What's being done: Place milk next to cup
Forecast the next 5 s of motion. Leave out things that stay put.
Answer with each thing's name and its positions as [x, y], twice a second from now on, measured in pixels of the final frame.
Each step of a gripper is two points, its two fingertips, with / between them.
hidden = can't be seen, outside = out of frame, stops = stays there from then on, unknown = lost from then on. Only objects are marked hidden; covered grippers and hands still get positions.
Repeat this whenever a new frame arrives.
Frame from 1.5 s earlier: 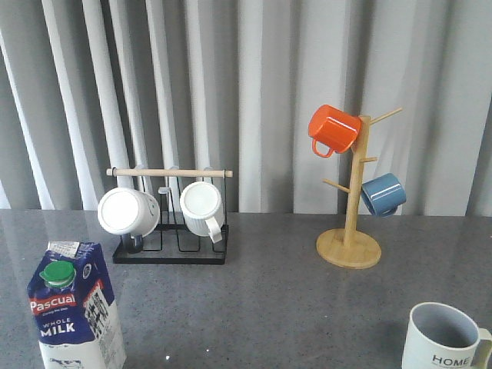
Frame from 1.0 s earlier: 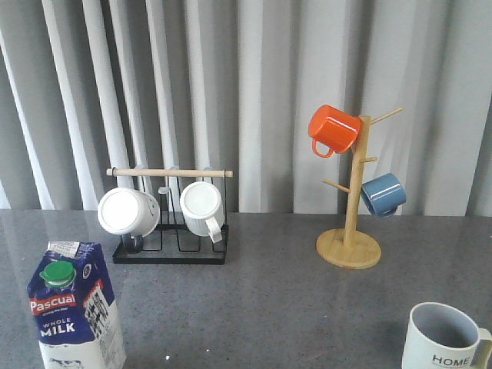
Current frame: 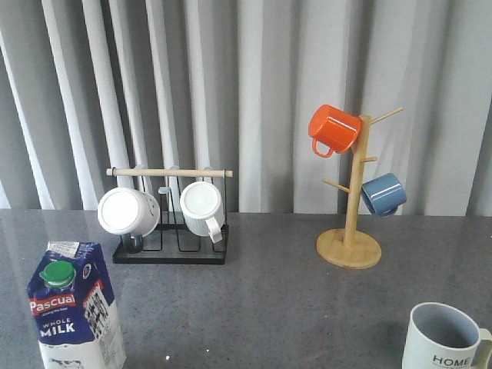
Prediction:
white HOME mug: [445, 345] [445, 345] [445, 345] [445, 345] [445, 345] [445, 345] [445, 345] [445, 345] [445, 345] [437, 342] [357, 320]
robot's right gripper: outside outside outside outside outside outside outside outside outside outside [404, 322]/[406, 322]

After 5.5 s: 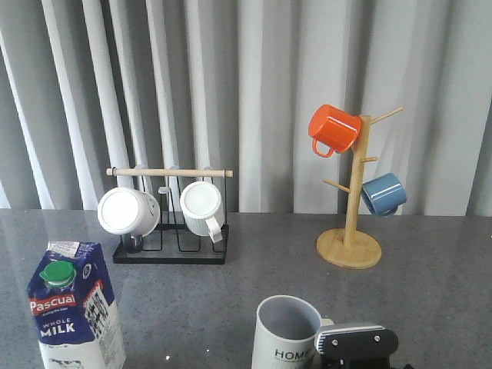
white HOME mug: [290, 338] [289, 347] [289, 351] stops
robot's left gripper: outside outside outside outside outside outside outside outside outside outside/[37, 276] [40, 271]/[92, 269]
robot's right gripper: [340, 345]/[342, 345] [340, 351]/[342, 351] [335, 354]/[345, 353] [342, 366]/[362, 362] [380, 328]/[401, 320] outside outside stops

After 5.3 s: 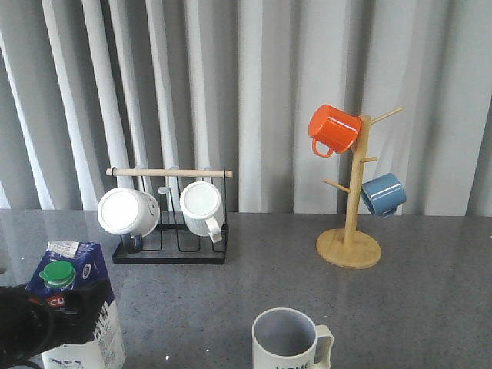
blue and white milk carton: [77, 314] [82, 312] [85, 310] [117, 296] [175, 292] [213, 309] [218, 316] stops
robot's left gripper: [51, 282]/[103, 281] [71, 290]/[99, 289] [71, 289]/[99, 288] [78, 249]/[110, 246] [173, 271]/[206, 270] [194, 294]/[226, 293] [203, 298]/[234, 298] [204, 299]/[234, 298] [195, 301]/[225, 298] [197, 294]/[227, 292] [198, 296]/[230, 293]

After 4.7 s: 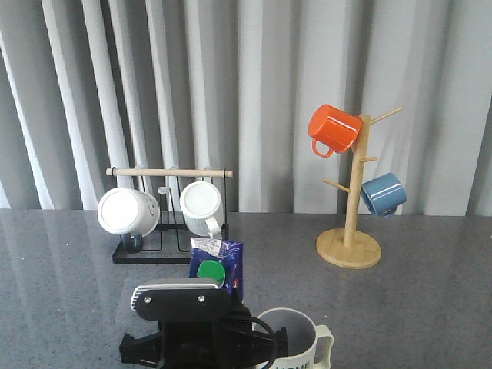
blue and white milk carton: [215, 313] [217, 317] [216, 318] [213, 321] stops
robot's left gripper: [198, 295]/[230, 294] [198, 297]/[230, 293] [196, 297]/[229, 294] [191, 299]/[235, 294] [185, 274]/[231, 269] [123, 169]/[156, 164] [22, 114]/[22, 114] [27, 111]/[27, 111] [176, 239]/[176, 239] outside outside

